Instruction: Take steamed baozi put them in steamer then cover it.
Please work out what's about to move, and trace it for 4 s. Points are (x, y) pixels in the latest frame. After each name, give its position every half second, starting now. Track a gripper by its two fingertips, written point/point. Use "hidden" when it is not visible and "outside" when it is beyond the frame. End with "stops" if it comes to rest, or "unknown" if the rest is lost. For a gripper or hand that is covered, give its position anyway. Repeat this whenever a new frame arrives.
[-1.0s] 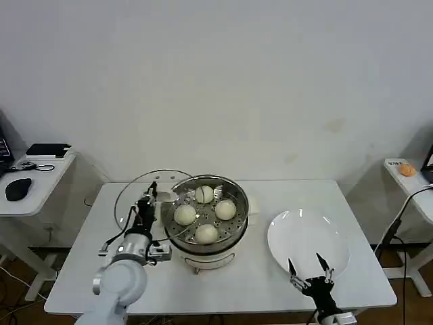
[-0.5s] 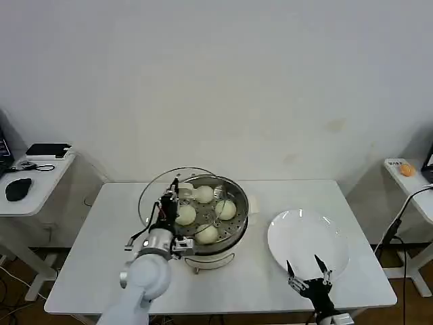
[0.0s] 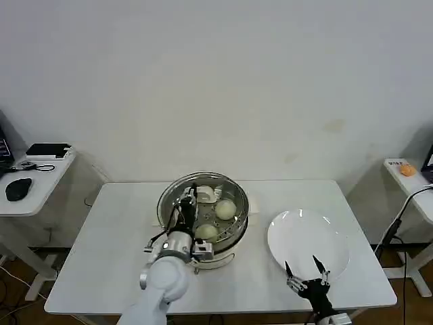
robot's left gripper: (200, 186)/(200, 186) (206, 186)/(206, 186) (205, 189)/(205, 189) (204, 180)/(206, 197) (201, 181)/(204, 198) (188, 183)/(196, 201) (139, 209)/(166, 219) (113, 247)/(141, 247) (103, 263)/(131, 260)
robot's right gripper: (288, 259)/(311, 254) (287, 259)/(311, 255) (285, 259)/(308, 255) (284, 260)/(307, 255) (282, 261)/(305, 256) (282, 264)/(305, 258) (283, 267)/(307, 261) (285, 271)/(309, 263) (280, 271)/(303, 262)

